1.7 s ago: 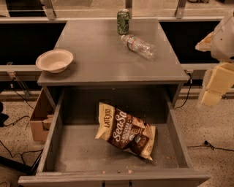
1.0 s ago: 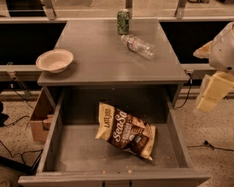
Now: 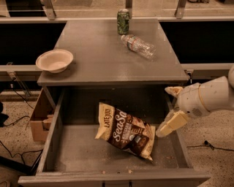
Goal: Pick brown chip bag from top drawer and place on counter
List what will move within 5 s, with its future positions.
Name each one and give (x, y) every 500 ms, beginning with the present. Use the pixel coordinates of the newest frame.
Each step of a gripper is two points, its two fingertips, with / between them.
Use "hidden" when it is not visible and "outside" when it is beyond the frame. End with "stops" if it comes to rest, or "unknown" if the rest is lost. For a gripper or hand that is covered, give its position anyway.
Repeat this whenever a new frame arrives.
brown chip bag: (125, 131) (125, 131) (125, 131) (125, 131) (125, 132) (125, 133) (125, 133) (124, 130) (120, 121) (117, 98) (114, 76)
robot gripper: (158, 135)/(165, 89) (148, 137)/(156, 94) (138, 140)/(148, 99) (134, 143)/(142, 104) (129, 140)/(135, 113) (125, 136)/(130, 121) (126, 132)/(130, 124) (125, 128)/(129, 121) (122, 119)/(125, 112) (121, 97)/(124, 89) (120, 75)/(122, 67)

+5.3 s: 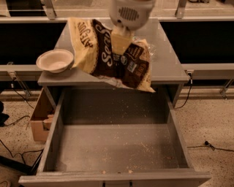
brown chip bag: (111, 55) (103, 18) (101, 4) (101, 2) (101, 0) (96, 2) (91, 5) (85, 11) (82, 20) (81, 21) (80, 22)
robot gripper: (117, 54)/(119, 48) outside outside outside outside outside outside (88, 7)/(92, 7) (84, 17)/(88, 16) (83, 17)/(88, 17) (82, 19)/(87, 18)

